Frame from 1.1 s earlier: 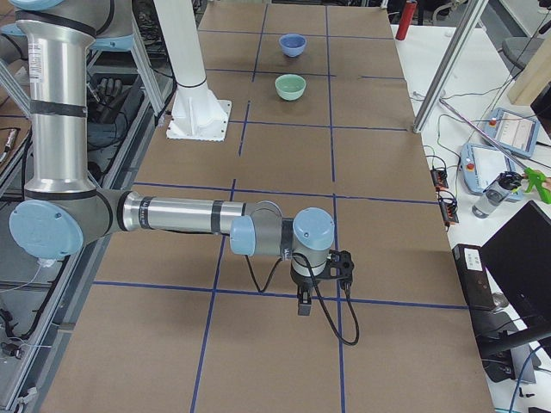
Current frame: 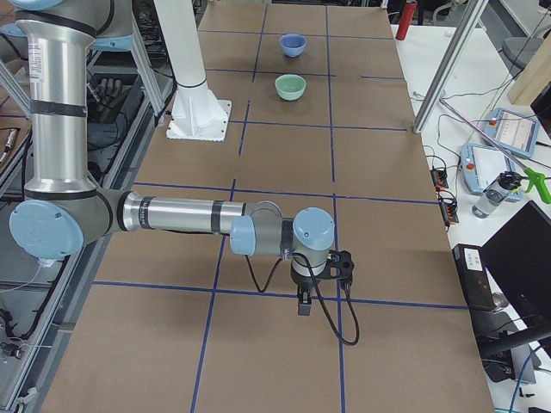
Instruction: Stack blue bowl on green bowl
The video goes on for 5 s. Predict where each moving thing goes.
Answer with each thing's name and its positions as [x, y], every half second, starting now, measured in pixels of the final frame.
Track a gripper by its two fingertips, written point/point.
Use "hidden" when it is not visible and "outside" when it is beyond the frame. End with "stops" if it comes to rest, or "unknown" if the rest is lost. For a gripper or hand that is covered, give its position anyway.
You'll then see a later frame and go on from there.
blue bowl: [293, 45] [293, 45] [293, 45] [293, 45] [294, 46] [296, 48] [298, 49] [296, 64] [294, 79] stops
left gripper: outside [296, 28]/[296, 25] [295, 32]/[295, 29] [292, 39]/[292, 35] [293, 40]/[293, 37] [294, 40]/[294, 37] [295, 40]/[295, 38] [293, 55]/[293, 53] [290, 70]/[290, 68] [293, 64]/[293, 62] [296, 59]/[296, 56]

